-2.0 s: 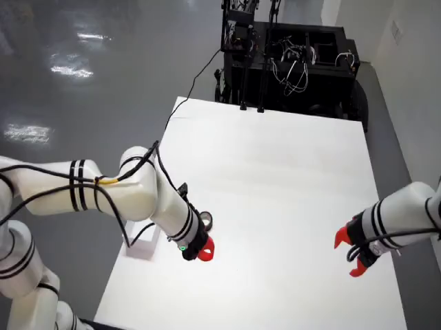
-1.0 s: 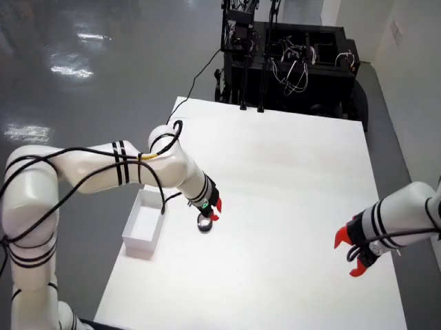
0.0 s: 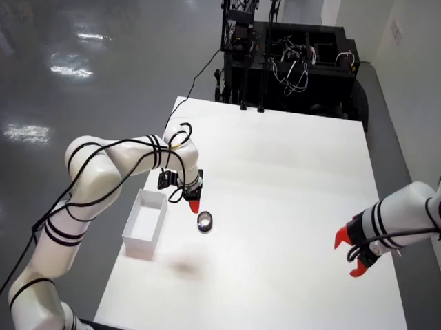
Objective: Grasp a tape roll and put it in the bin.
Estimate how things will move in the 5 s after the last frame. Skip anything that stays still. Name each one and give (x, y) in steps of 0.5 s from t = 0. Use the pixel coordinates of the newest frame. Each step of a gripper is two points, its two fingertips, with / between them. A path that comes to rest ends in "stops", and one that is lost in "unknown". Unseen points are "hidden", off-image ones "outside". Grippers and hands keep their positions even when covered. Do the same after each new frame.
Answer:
black tape roll: (205, 221) (205, 221) (205, 221) (205, 221) (207, 219) (209, 212) (197, 203) (170, 197) (152, 201) (146, 208) (143, 222)
gripper: (199, 191)/(197, 213) (200, 202)/(199, 223) (205, 213)/(203, 234) (208, 217)/(206, 237) (209, 228)/(209, 228) (213, 224)/(213, 224) (201, 210)/(201, 210) (169, 200)/(169, 201) (154, 208)/(154, 208) (147, 215)/(147, 215) (145, 205)/(148, 223)

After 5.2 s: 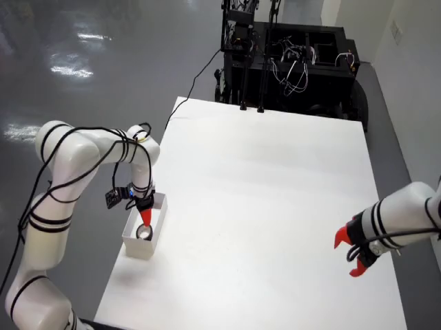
gripper: (144, 204)/(148, 223) (152, 217)/(152, 217) (173, 218)/(173, 218) (197, 224)/(197, 224) (214, 247)/(214, 247) (228, 268)/(228, 268) (229, 286)/(229, 286) (216, 289)/(216, 289) (210, 278)/(210, 278) (206, 272)/(206, 272) (208, 258)/(208, 258)

